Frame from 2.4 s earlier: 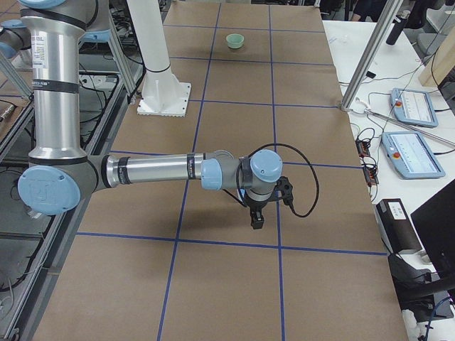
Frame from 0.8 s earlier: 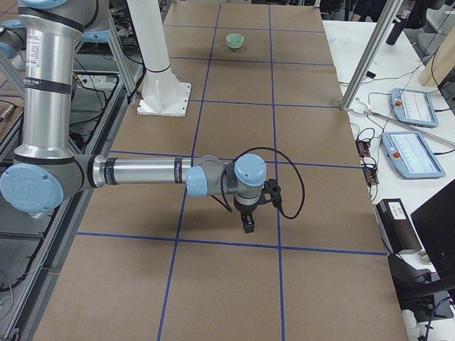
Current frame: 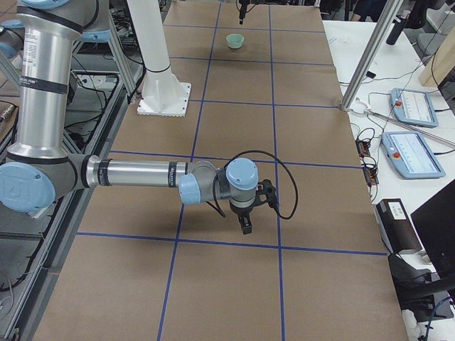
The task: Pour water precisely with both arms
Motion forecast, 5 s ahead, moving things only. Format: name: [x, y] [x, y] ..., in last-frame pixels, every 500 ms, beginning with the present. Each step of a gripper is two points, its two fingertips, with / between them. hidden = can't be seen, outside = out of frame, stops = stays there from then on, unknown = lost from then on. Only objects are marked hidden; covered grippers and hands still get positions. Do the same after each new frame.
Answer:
light green bowl: [235, 41] [235, 41] [235, 41] [235, 42] [247, 49] [250, 67] [251, 88] [250, 97] stops
robot's left gripper: [243, 21]/[240, 27] [242, 33]/[239, 39] [238, 38]/[236, 41] [236, 42]/[236, 42] [249, 51]/[249, 52] [251, 74]/[251, 74] [250, 91]/[250, 91] [248, 94]/[248, 95] [246, 95]/[247, 96] [247, 91]/[248, 95] [249, 73]/[251, 80]
robot's right gripper: [239, 205]/[245, 228] [239, 205]/[245, 228] [238, 205]/[245, 228] [238, 204]/[245, 227] [238, 205]/[244, 227] [238, 206]/[244, 229] [238, 206]/[244, 229] [237, 207]/[243, 230] [237, 207]/[243, 230] [238, 206]/[244, 229] [243, 199]/[252, 220]

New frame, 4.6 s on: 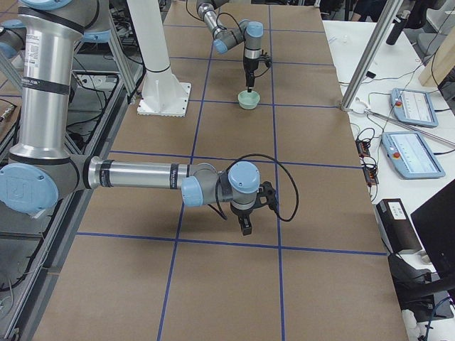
robot's left gripper: [248, 89]/[249, 94] [249, 71]/[251, 78] [248, 67]/[251, 73] stops
robot's right gripper: [238, 206]/[244, 229] [244, 196]/[253, 217] [243, 182]/[254, 201] [238, 177]/[248, 195] [231, 183]/[242, 200] [228, 183]/[239, 201] [233, 186]/[244, 202] [238, 184]/[249, 201] [239, 182]/[250, 198] stops

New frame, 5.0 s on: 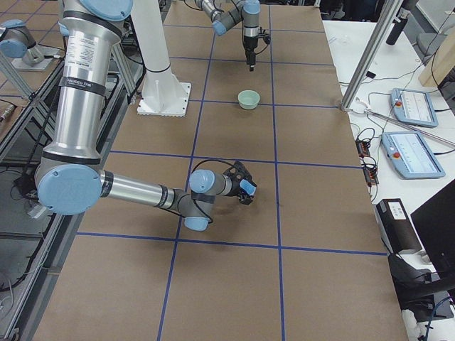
light blue cup: [247, 191] [247, 191] [251, 184] [259, 160] [267, 123] [264, 112] [259, 105] [255, 99] [254, 96] stops
robot's left gripper: [249, 67]/[251, 73] [248, 67]/[251, 73] [248, 66]/[251, 72] [250, 64]/[253, 70] [255, 60]/[257, 66] [261, 52]/[261, 59] stops
robot's right gripper: [241, 183]/[252, 198] [241, 185]/[251, 199] [244, 184]/[253, 195] [260, 157]/[268, 167] [265, 120]/[272, 127] [254, 102]/[261, 105] [249, 101]/[256, 101] [250, 100]/[258, 97] [250, 101]/[259, 96] stops

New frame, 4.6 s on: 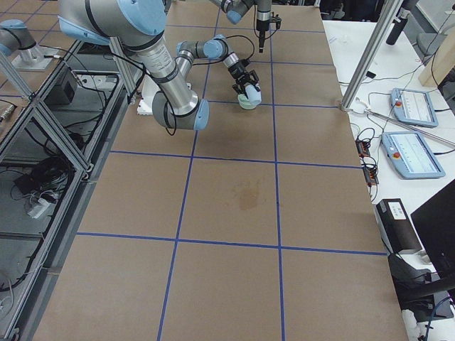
light blue cup: [253, 94] [254, 94] [255, 94] [257, 95] [259, 99] [261, 102] [263, 119] [265, 152] [262, 170] [257, 184] [253, 194]
robot's right gripper: [250, 99]/[259, 93] [251, 101]/[260, 93] [252, 100]/[261, 92] [252, 98]/[261, 90] [252, 97]/[261, 89] [253, 95]/[262, 89] [260, 117]/[269, 116] [261, 150]/[270, 155] [254, 171]/[261, 181] [249, 186]/[254, 199] [251, 189]/[255, 202]

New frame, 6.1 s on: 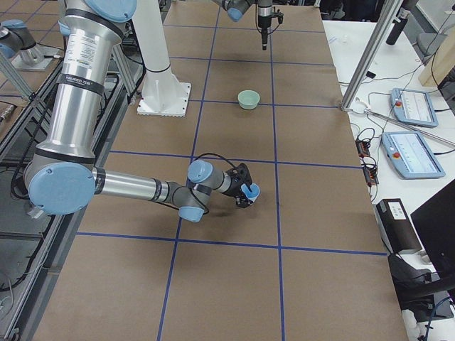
light green bowl: [249, 99] [249, 99] [249, 99] [249, 99] [249, 98] [250, 95] [251, 92] [250, 77] [249, 61] [248, 49] [247, 40]
robot's left gripper: [264, 46]/[264, 52] [263, 46]/[264, 52] [262, 47]/[263, 53] [257, 56]/[259, 61] [248, 79]/[250, 86] [245, 89]/[247, 96] [247, 93]/[247, 93] [250, 71]/[250, 71] [249, 45]/[248, 45] [248, 38]/[248, 38] [248, 35]/[248, 35]
robot's right gripper: [246, 188]/[251, 203] [245, 186]/[251, 203] [241, 181]/[248, 199] [245, 183]/[251, 203] [255, 182]/[263, 202] [257, 177]/[266, 196] [258, 177]/[266, 196] [258, 177]/[267, 196] [258, 178]/[266, 198] [258, 180]/[266, 199] [257, 182]/[264, 202]

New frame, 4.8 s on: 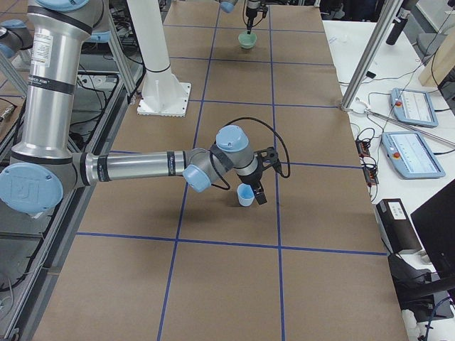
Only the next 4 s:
robot's left gripper: [248, 36]/[248, 36] [248, 33]/[248, 35] [256, 20]/[253, 26] [259, 6]/[258, 11] [256, 3]/[256, 7] [253, 2]/[253, 7] [253, 1]/[252, 6] stops
robot's right gripper: [257, 182]/[265, 201] [256, 184]/[263, 203] [255, 184]/[260, 205] [257, 185]/[259, 206] [253, 189]/[252, 212] [252, 189]/[250, 212] [252, 197]/[253, 220] [254, 199]/[256, 221] [255, 198]/[257, 220]

